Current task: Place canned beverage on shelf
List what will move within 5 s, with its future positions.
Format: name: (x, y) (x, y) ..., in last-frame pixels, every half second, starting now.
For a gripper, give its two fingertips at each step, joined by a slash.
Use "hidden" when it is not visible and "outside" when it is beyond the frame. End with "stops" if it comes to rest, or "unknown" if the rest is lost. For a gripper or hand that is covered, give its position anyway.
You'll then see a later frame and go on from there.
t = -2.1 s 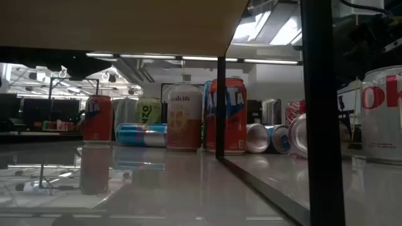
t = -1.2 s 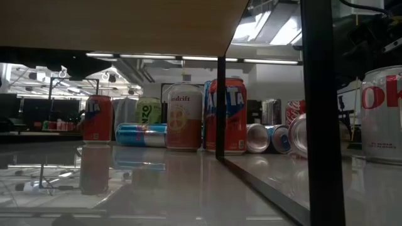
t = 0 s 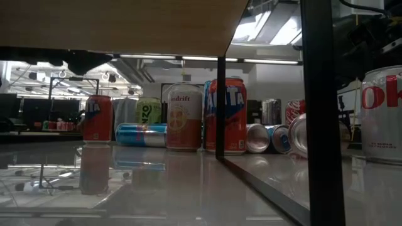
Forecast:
left gripper: (114, 58)/(109, 56) outside outside outside (106, 80)/(117, 77) (101, 83)/(114, 82) (98, 89)/(115, 85) (95, 95)/(114, 94) (91, 102)/(112, 104) (94, 104)/(107, 105) (102, 104)/(98, 106)

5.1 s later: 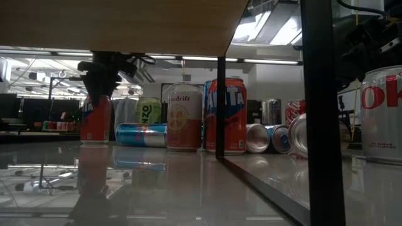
left gripper: (104, 104)/(95, 107) (100, 104)/(98, 106) (105, 104)/(94, 104) (110, 105)/(90, 102) (114, 106)/(87, 101) (114, 106)/(87, 101) (114, 107)/(87, 102) (116, 102)/(90, 99) (121, 92)/(96, 93) (125, 82)/(101, 87) (116, 82)/(100, 84)

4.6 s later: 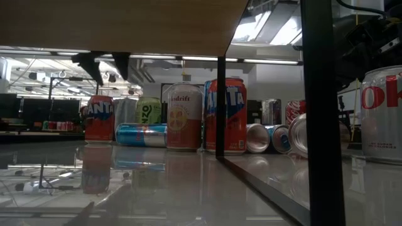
orange Fanta can: (99, 119) (99, 119) (99, 119) (99, 119) (99, 119) (99, 119) (100, 112) (103, 92) (106, 73) hidden hidden
left gripper: (126, 80)/(102, 86) (114, 83)/(99, 84) (108, 88)/(98, 86) (108, 98)/(97, 97) (107, 104)/(96, 105) (106, 105)/(95, 107) (106, 99)/(95, 101) (109, 78)/(98, 80) (112, 58)/(100, 59) outside outside

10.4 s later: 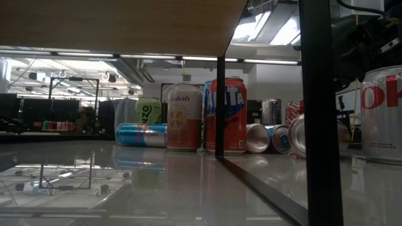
right gripper: (317, 92)/(324, 93) (317, 92)/(324, 93) (316, 91)/(323, 92) (311, 85)/(318, 87) (306, 54)/(313, 58) (286, 15)/(293, 19) (250, 16)/(257, 19) (232, 55)/(237, 57) (228, 75)/(232, 77) (228, 84)/(231, 88) (227, 91)/(229, 97)

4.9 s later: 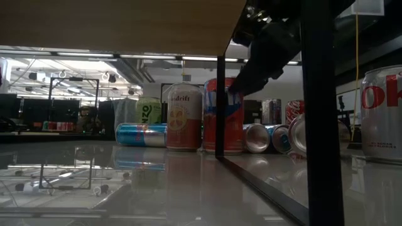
orange Fanta can: (224, 116) (219, 116) (213, 116) (211, 116) (208, 116) (203, 116) (200, 116) (197, 116) stops
blue can with silver end: (251, 138) (248, 138) (246, 138) (245, 138) stops
right gripper: (229, 90)/(230, 96) (223, 95)/(227, 100) (215, 87)/(220, 97) (212, 84)/(218, 96) (209, 83)/(215, 95) (203, 85)/(210, 95) (200, 81)/(206, 92) (198, 76)/(203, 89) (197, 73)/(201, 86) stops

